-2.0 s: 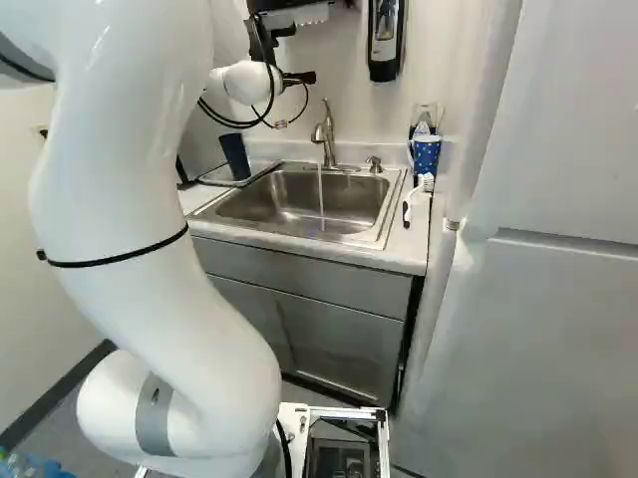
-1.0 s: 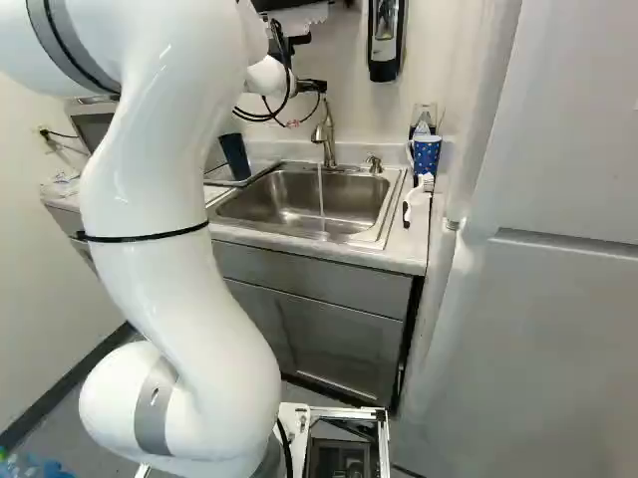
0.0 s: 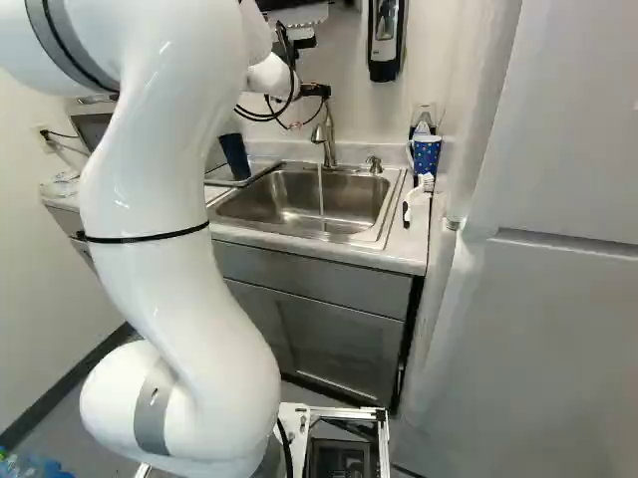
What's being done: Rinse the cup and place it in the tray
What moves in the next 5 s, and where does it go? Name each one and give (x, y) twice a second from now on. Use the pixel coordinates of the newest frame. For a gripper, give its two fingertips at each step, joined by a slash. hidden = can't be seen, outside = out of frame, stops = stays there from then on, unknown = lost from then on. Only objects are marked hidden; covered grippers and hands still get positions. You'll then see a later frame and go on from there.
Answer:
black two-finger gripper: (288, 93)/(328, 95) (286, 96)/(326, 98) (280, 99)/(321, 102) (278, 96)/(321, 98) (278, 95)/(321, 95) (281, 106)/(327, 105) (284, 127)/(333, 128) (285, 150)/(336, 153) (282, 168)/(333, 172) stops

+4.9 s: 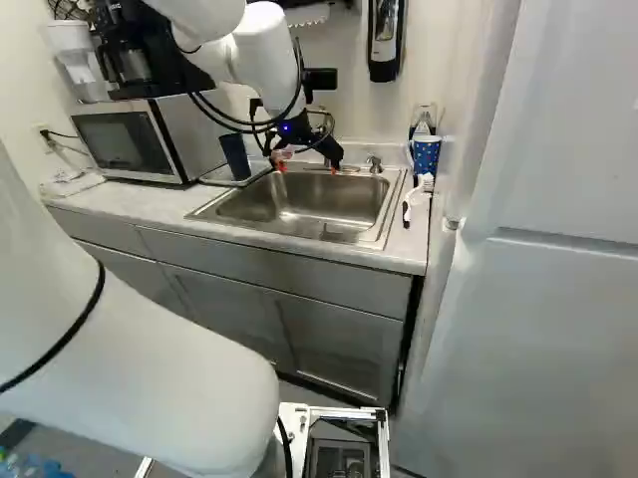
metal faucet handle: (326, 114) (339, 114) (365, 112) (385, 110) (374, 106) (367, 105) (361, 105) (354, 105) stops
black two-finger gripper: (282, 168)/(333, 172) (282, 168)/(333, 172) (282, 168)/(333, 172) (282, 168)/(333, 172) (282, 168)/(333, 172) (282, 168)/(333, 172) (282, 168)/(333, 172) (282, 168)/(333, 172) (282, 173)/(333, 177) (283, 177)/(334, 182) (283, 184)/(333, 189)

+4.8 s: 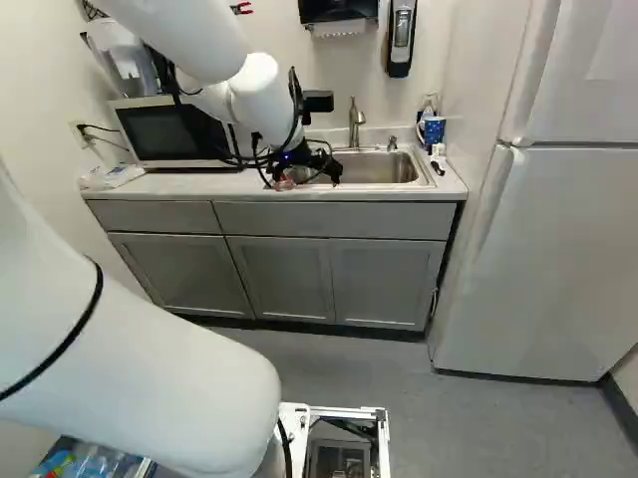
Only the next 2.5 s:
black two-finger gripper: (283, 180)/(334, 185) (282, 190)/(332, 194) (280, 202)/(330, 204) (276, 213)/(326, 214) (272, 222)/(322, 221) (268, 228)/(319, 227)

